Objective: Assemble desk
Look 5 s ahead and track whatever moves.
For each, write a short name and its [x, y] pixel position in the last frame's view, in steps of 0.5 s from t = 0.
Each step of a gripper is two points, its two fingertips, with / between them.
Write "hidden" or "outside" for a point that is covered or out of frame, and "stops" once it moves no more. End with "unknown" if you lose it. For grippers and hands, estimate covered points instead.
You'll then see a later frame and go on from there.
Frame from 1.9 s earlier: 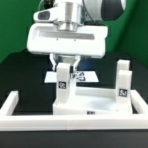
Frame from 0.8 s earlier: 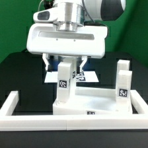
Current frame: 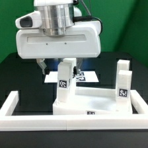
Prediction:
white desk leg: [64, 82] [63, 82] [66, 84] [70, 86] [71, 86] [71, 86] [71, 86] [70, 86] [69, 87] [72, 89] [72, 89]
white desk top with attached legs: [93, 99] [94, 99] [97, 98] [99, 97] [99, 97] [99, 97] [99, 97] [99, 97] [100, 98] [103, 101] [103, 101]
gripper: [49, 74]/[74, 74] [54, 74]/[69, 74] [60, 74]/[68, 76] [65, 75]/[65, 78] [66, 74]/[67, 80] [64, 74]/[78, 79] [58, 75]/[83, 75] [65, 75]/[75, 76] [67, 75]/[72, 78] [75, 77]/[73, 80] [72, 77]/[78, 83]

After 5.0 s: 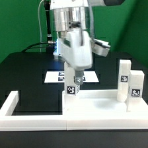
gripper: [72, 77]/[78, 83] [67, 77]/[82, 82] [66, 79]/[81, 82] [72, 79]/[76, 83] [77, 81]/[74, 84] [75, 77]/[82, 84] [65, 78]/[85, 83] [62, 78]/[83, 81] [67, 79]/[76, 81] [68, 78]/[69, 82] [70, 77]/[71, 83]

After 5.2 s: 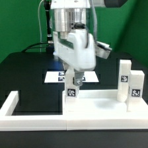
white desk leg: [72, 91] [72, 91] [71, 90] [71, 90] [71, 91] [71, 92] [71, 92] [71, 92] [67, 91] [66, 91] [72, 92]
white desk top with attached legs: [103, 101] [103, 101] [103, 101] [103, 101] [103, 101] [103, 101] [103, 101] [103, 101] [101, 102] [100, 102] [103, 101]
gripper: [69, 77]/[77, 84] [60, 78]/[81, 82] [61, 80]/[77, 81] [64, 80]/[72, 82] [65, 80]/[64, 83] [67, 79]/[65, 84] [63, 79]/[75, 86] [61, 79]/[86, 81] [56, 76]/[76, 77] [61, 76]/[72, 77] [69, 77]/[73, 80]

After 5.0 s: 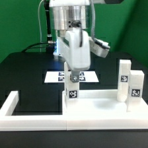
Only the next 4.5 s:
gripper: [69, 77]/[73, 80] [77, 78]/[74, 81] [79, 77]/[73, 82] [77, 77]/[86, 83] [64, 78]/[86, 82] [66, 80]/[82, 82] [69, 80]/[76, 83] [74, 80]/[73, 84] [74, 80]/[72, 84] [80, 64]/[75, 69]

